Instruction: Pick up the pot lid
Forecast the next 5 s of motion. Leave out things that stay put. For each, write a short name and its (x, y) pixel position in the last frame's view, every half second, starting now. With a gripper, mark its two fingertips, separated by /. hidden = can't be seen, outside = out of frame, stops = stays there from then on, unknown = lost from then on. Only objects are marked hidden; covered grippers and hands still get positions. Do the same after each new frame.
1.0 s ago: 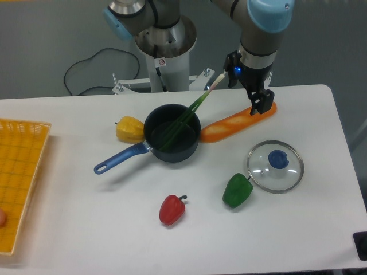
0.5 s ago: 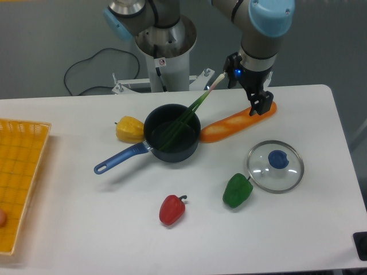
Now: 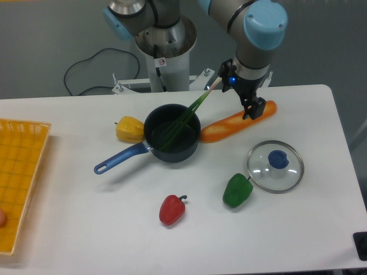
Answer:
gripper: (244, 117)/(225, 92) (250, 129)/(231, 105) (263, 143)/(249, 117) (269, 151)/(259, 124) (267, 151)/(259, 124) (278, 157)/(271, 130) (290, 168)/(281, 141) (289, 173)/(278, 146) (286, 173)/(276, 146) (286, 172)/(276, 145) (283, 174)/(274, 147)

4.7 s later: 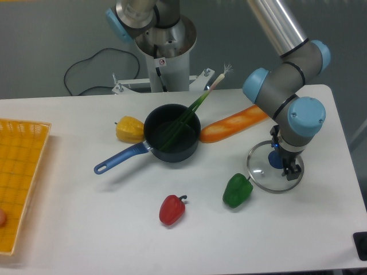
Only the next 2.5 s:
glass pot lid with blue knob: (275, 166) (276, 167) (276, 168) (279, 167) (282, 156) (272, 135)
gripper: (285, 173)/(275, 147) (283, 174)/(273, 147) (281, 170)/(274, 153) (284, 167)/(280, 156) (285, 156)/(281, 144) (278, 133)/(273, 121)

